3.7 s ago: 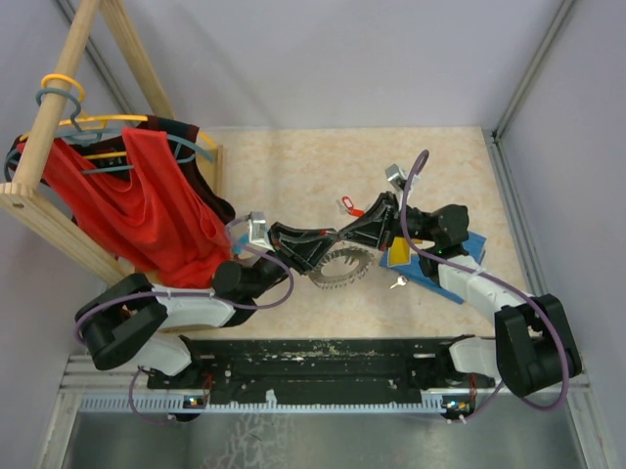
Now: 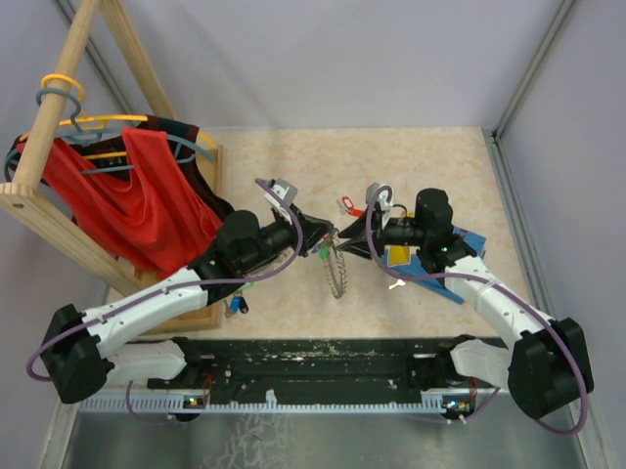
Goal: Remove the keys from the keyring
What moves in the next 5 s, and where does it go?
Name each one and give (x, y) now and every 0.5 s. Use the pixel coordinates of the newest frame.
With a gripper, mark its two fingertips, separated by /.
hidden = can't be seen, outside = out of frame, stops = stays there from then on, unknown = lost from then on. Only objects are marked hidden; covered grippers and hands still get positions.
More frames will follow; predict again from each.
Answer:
key with red tag: (328, 236) (328, 238) (326, 239) (323, 239) (323, 241) (321, 244) (322, 247) (321, 249) (321, 247) (324, 245) (328, 246)
key with green tag: (324, 252) (325, 254) (327, 252) (334, 253) (338, 253) (338, 255) (335, 257) (328, 257) (322, 256) (321, 256) (329, 259)
robot's left gripper: (332, 224)/(332, 224) (333, 226)/(333, 226) (328, 226)/(328, 226) (324, 228)/(324, 228) (324, 230)/(324, 230) (323, 232)/(323, 232) (323, 238)/(323, 238) (323, 239)/(323, 239) (324, 238)/(324, 238) (330, 235)/(330, 235) (334, 237)/(334, 237)
robot's right gripper: (336, 246)/(338, 235) (337, 244)/(337, 242) (336, 245)/(336, 244) (336, 241)/(336, 240) (336, 241)/(336, 240) (337, 242)/(337, 241) (338, 245)/(338, 244) stops

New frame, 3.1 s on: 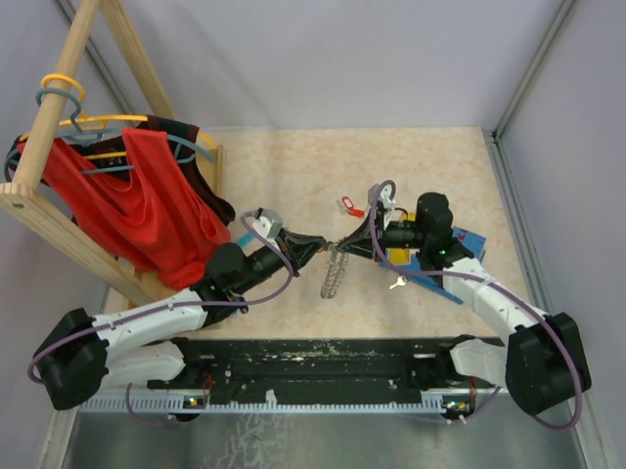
key with green tag: (335, 257) (326, 257) (321, 256) (323, 257) (331, 259) (335, 260) (335, 261) (335, 261) (336, 262) (336, 263) (329, 264)
robot's left gripper: (323, 238)/(323, 238) (323, 238)/(323, 238) (325, 236)/(325, 236) (331, 236)/(331, 236) (334, 237)/(334, 237) (326, 238)/(326, 238) (320, 242)/(320, 242) (319, 245)/(319, 245) (320, 247)/(320, 247) stops

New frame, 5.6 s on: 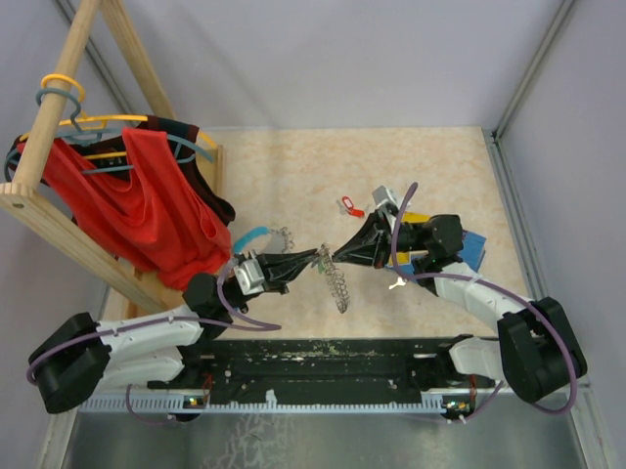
large metal keyring with clips: (334, 278) (330, 280) (327, 278) (326, 278) (322, 275) (328, 273) (329, 279) (329, 283) (330, 288) stops
key with green tag: (320, 266) (324, 267) (332, 267) (337, 269) (329, 267) (314, 272) (320, 270) (329, 268) (329, 273) (327, 278) (324, 278)
robot's left gripper: (317, 250)/(317, 250) (317, 251)/(317, 251) (319, 252)/(319, 252) (316, 249)/(316, 249) (315, 248)/(315, 248) (320, 245)/(320, 245) (323, 248)/(323, 248) (325, 247)/(325, 247) (320, 251)/(320, 251) (318, 261)/(318, 261) (320, 263)/(320, 263)
robot's right gripper: (333, 256)/(332, 255) (332, 259)/(331, 258) (332, 261)/(332, 260) (331, 260)/(331, 259) (329, 257)/(329, 256) (331, 261)/(331, 258) (330, 262)/(329, 255) (327, 261)/(327, 256) (328, 263)/(328, 262) (331, 272)/(331, 271) (330, 275)/(330, 274)

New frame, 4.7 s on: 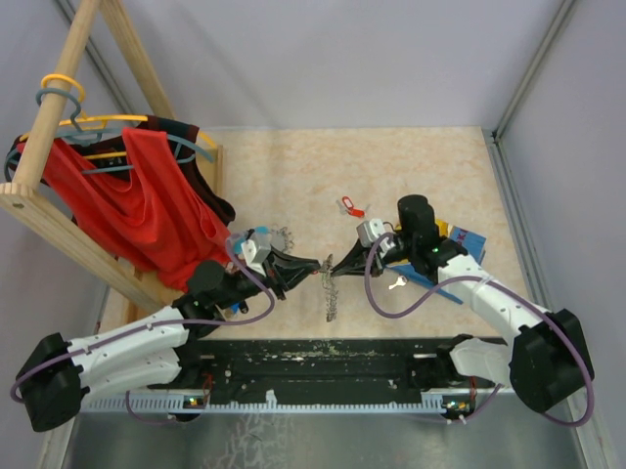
robot's left gripper: (318, 262)/(318, 262) (321, 263)/(321, 263) (324, 256)/(324, 256) (329, 258)/(329, 258) (334, 266)/(334, 266) (334, 262)/(334, 262) (335, 261)/(335, 261) (335, 260)/(335, 260) (324, 247)/(329, 260) (299, 270)/(306, 288) (315, 265)/(319, 278)
robot's right gripper: (331, 273)/(331, 272) (330, 275)/(330, 274) (330, 273)/(329, 265) (336, 267)/(334, 248) (334, 272)/(330, 253) (332, 273)/(328, 256) (330, 271)/(327, 259) (328, 267)/(328, 263) stops

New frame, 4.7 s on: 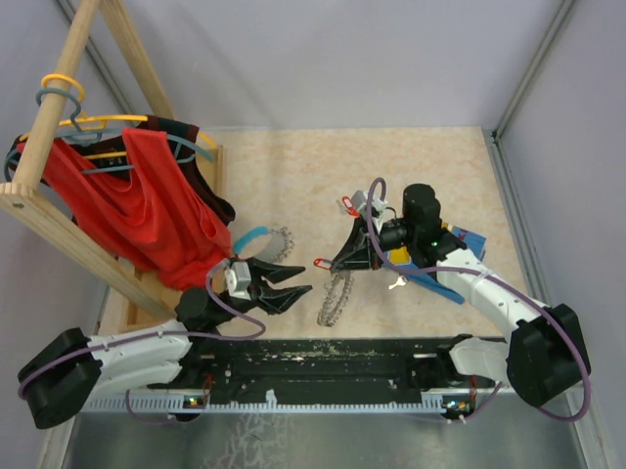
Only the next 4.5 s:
robot's left gripper: (305, 269)/(311, 285) (322, 268)/(325, 278) (329, 273)/(330, 280) (333, 275)/(334, 279) (335, 275)/(335, 278) (335, 277)/(335, 277) (330, 272)/(330, 272) (324, 270)/(324, 270) (319, 269)/(320, 276) (321, 264)/(325, 284)

